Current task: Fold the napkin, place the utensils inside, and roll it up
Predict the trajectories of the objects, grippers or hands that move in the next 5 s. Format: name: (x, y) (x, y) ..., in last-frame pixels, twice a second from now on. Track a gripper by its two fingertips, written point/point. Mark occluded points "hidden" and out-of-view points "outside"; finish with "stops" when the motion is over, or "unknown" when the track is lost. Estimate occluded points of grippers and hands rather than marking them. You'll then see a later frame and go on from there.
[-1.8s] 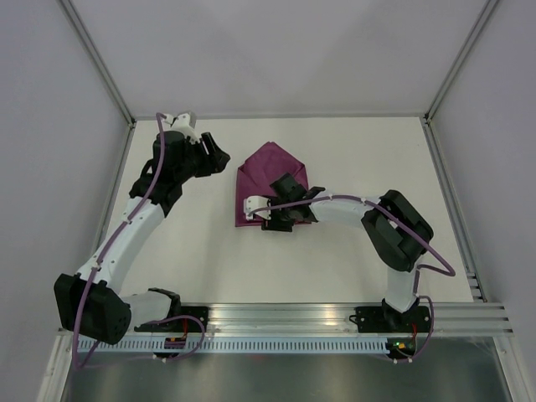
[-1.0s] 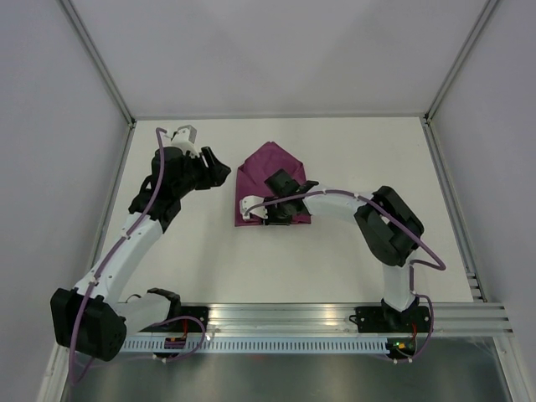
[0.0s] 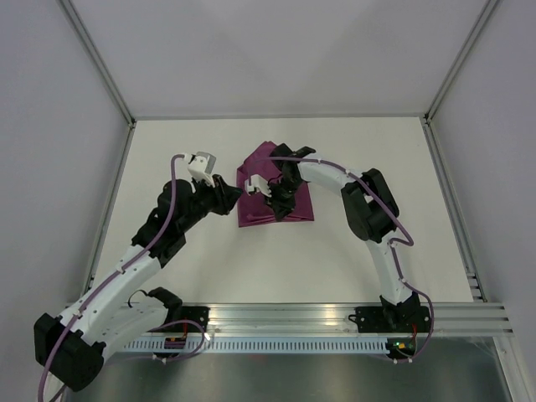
purple cloth napkin: (274, 188) (274, 188) (277, 189) (281, 191) (285, 192) (286, 192) (287, 192) (284, 192) (282, 193) (289, 193) (295, 193)
robot's left gripper: (238, 188)/(242, 189) (260, 209)/(268, 214) (267, 214)/(279, 226) (269, 211)/(281, 226) (272, 209)/(283, 224) (272, 213)/(282, 228) (281, 213)/(288, 226) (289, 223)/(289, 223) (291, 222)/(291, 222) (293, 218)/(293, 218) (299, 219)/(299, 219)
robot's right gripper: (278, 219)/(278, 216) (279, 219)/(278, 216) (281, 221)/(281, 218) (283, 223)/(283, 221) (287, 224)/(287, 222) (288, 224)/(288, 222) (288, 224)/(288, 222) (291, 223)/(291, 221) (294, 221)/(296, 214) (299, 202)/(304, 191) (306, 194)/(315, 182)

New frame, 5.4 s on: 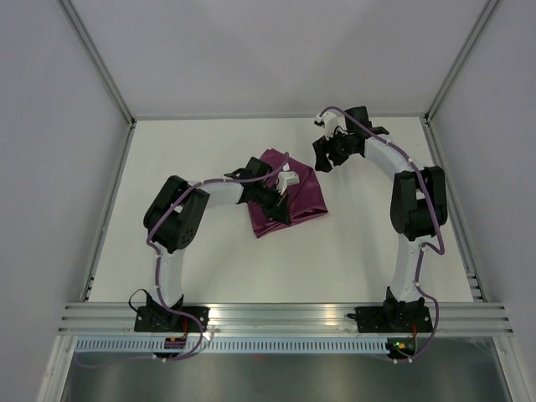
purple cloth napkin: (286, 193) (283, 194) (281, 196) (277, 199) (275, 200) (278, 200) (284, 203) (288, 206) stops
robot's left gripper: (290, 223)/(290, 223) (290, 224)/(290, 224) (290, 227)/(290, 227) (289, 229)/(289, 229) (287, 230)/(287, 230) (284, 228)/(286, 228) (273, 207)/(277, 208) (248, 191)/(256, 192) (266, 204)/(278, 212) (288, 226)/(296, 239) (292, 226)/(299, 239)
robot's right gripper: (316, 168)/(329, 158) (326, 199)/(332, 183) (305, 242)/(303, 222) (296, 238)/(293, 220) (291, 230)/(288, 220) (291, 230)/(290, 225) (295, 231)/(295, 229) (299, 235)/(299, 235) stops

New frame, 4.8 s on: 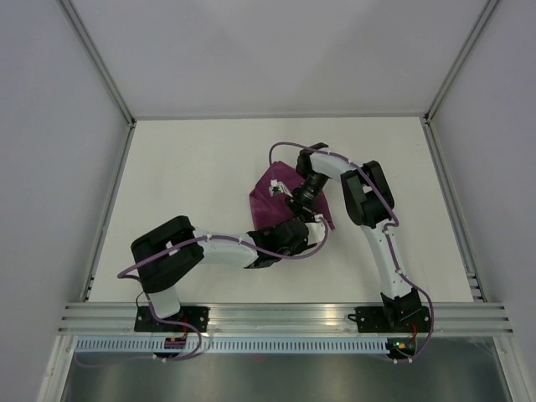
robot's left gripper: (291, 226)/(298, 239) (295, 227)/(300, 236) (298, 231)/(300, 233) (300, 232)/(301, 234) (303, 232)/(304, 234) (304, 234)/(305, 236) (303, 237)/(304, 238) (301, 240)/(302, 240) (300, 241)/(301, 241) (298, 240)/(298, 240) (287, 228)/(291, 229)
robot's right gripper: (299, 234)/(299, 234) (299, 234)/(299, 233) (300, 232)/(300, 231) (302, 228)/(302, 222) (305, 200)/(309, 191) (316, 190)/(322, 180) (327, 204)/(334, 189) (317, 250)/(317, 230) (304, 249)/(303, 232) (301, 240)/(300, 237) (301, 242)/(300, 240)

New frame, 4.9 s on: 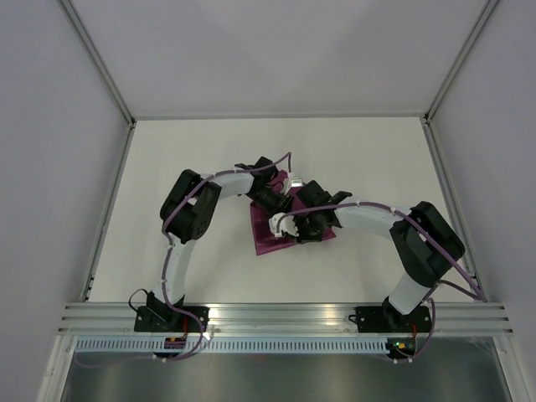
purple cloth napkin: (289, 216) (291, 215) (294, 214) (294, 214) (294, 214) (294, 213) (294, 213) (293, 212) (295, 212) (297, 216) (293, 226)
robot's left gripper: (290, 234)/(293, 235) (269, 209)/(276, 211) (259, 201)/(268, 206) (280, 223)/(289, 233) (295, 231)/(301, 244) (296, 228)/(302, 241) (299, 233)/(302, 239) (301, 232)/(303, 237) (305, 233)/(306, 237) (306, 239)/(307, 241) (302, 253)/(302, 254)
robot's right gripper: (300, 242)/(300, 241) (303, 241)/(302, 240) (304, 240)/(304, 239) (304, 239)/(304, 238) (303, 238)/(303, 238) (303, 238)/(303, 238) (303, 237)/(303, 237) (304, 232)/(305, 228) (315, 192)/(320, 184) (327, 219)/(332, 202) (313, 258)/(312, 237)

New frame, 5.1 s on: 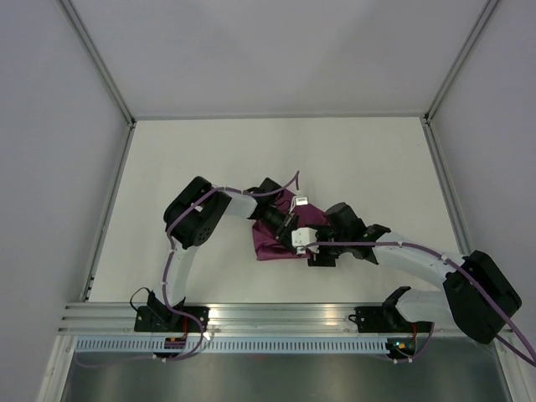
purple cloth napkin: (292, 228) (288, 230) (288, 228) (293, 221) (293, 220) (293, 220) (293, 220) (293, 220) (296, 218) (299, 218) (301, 217)
robot's left gripper: (301, 254)/(301, 254) (298, 257)/(299, 257) (294, 239)/(297, 241) (269, 179)/(277, 183) (258, 185)/(269, 192) (290, 233)/(297, 245) (298, 234)/(303, 248) (301, 237)/(304, 243) (304, 236)/(306, 241) (309, 237)/(310, 241) (308, 236)/(309, 237)
robot's right gripper: (312, 260)/(310, 239) (305, 259)/(303, 247) (303, 251)/(303, 248) (306, 245)/(306, 243) (306, 243)/(307, 242) (306, 243)/(307, 242) (306, 242)/(307, 242) (306, 242)/(307, 242) (307, 236)/(308, 233) (317, 199)/(321, 192) (336, 214)/(344, 199)

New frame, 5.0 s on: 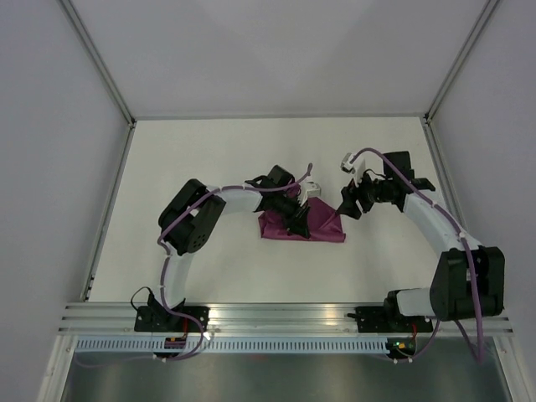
purple cloth napkin: (301, 217) (299, 222) (299, 224) (299, 226) (299, 227) (300, 227) (301, 226) (301, 226) (302, 224) (310, 221) (314, 221)
robot's left gripper: (308, 236)/(309, 237) (306, 241)/(307, 241) (305, 244)/(305, 244) (300, 227)/(303, 229) (277, 176)/(284, 180) (260, 195)/(269, 201) (290, 231)/(297, 243) (298, 234)/(302, 247) (303, 236)/(303, 236) (311, 235)/(311, 235) (316, 232)/(316, 232)
robot's right gripper: (337, 211)/(345, 196) (314, 251)/(316, 231) (307, 247)/(307, 240) (306, 247)/(306, 243) (310, 246)/(310, 243) (311, 243)/(311, 242) (310, 242)/(311, 241) (310, 241)/(311, 241) (311, 238)/(311, 237) (312, 216)/(314, 210) (340, 195)/(347, 185)

